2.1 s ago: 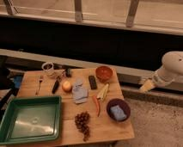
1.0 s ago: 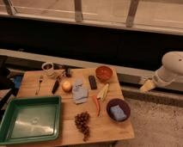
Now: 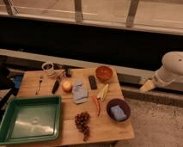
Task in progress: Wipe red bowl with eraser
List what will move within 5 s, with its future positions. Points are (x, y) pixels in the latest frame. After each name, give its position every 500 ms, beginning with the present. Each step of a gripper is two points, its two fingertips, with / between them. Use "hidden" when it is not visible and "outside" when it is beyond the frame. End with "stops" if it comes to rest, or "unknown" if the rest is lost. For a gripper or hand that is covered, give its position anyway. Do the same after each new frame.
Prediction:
robot's right gripper: (144, 90)/(163, 85) (138, 88)/(156, 81) (118, 83)/(134, 73) (110, 81)/(126, 69) (110, 80)/(125, 69) (101, 79)/(115, 70) (95, 82)/(109, 75) (94, 82)/(108, 76) (89, 84)/(104, 83) (83, 85)/(98, 83) (84, 85)/(99, 83)

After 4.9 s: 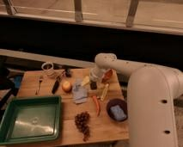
red bowl: (104, 75) (104, 75) (104, 74) (106, 73) (106, 73) (106, 73) (107, 72) stops
robot's right gripper: (84, 85)/(98, 83) (85, 84)/(99, 82) (84, 82)/(98, 80) (85, 81)/(99, 80) (86, 84)/(100, 82) (88, 83)/(102, 81) (88, 79)/(102, 77) (84, 78)/(97, 77) (87, 80)/(92, 79) (89, 80)/(90, 79) (89, 80)/(90, 79)

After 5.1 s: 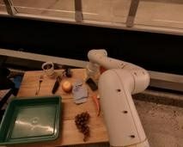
black eraser: (92, 84) (92, 84) (92, 84) (92, 84) (92, 84) (92, 84) (92, 85) (92, 81) (94, 75) (96, 70) (100, 67)
robot's right gripper: (89, 80)/(90, 79) (89, 80)/(90, 79) (89, 80)/(90, 79) (89, 80)/(90, 79) (89, 80)/(90, 79) (89, 80)/(90, 79) (89, 80)/(90, 79) (89, 77)/(90, 77) (89, 74)/(90, 74) (95, 63)/(96, 63) (107, 57)/(108, 57)

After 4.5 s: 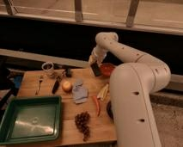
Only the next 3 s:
black eraser: (96, 70) (100, 67) (103, 65) (107, 62) (109, 63) (108, 63) (106, 65)
robot's right gripper: (95, 63)/(96, 63) (107, 57)/(108, 57) (106, 57)/(107, 57) (108, 55)/(109, 55) (110, 56)/(111, 56) (110, 56)/(111, 56) (108, 58)/(108, 58)

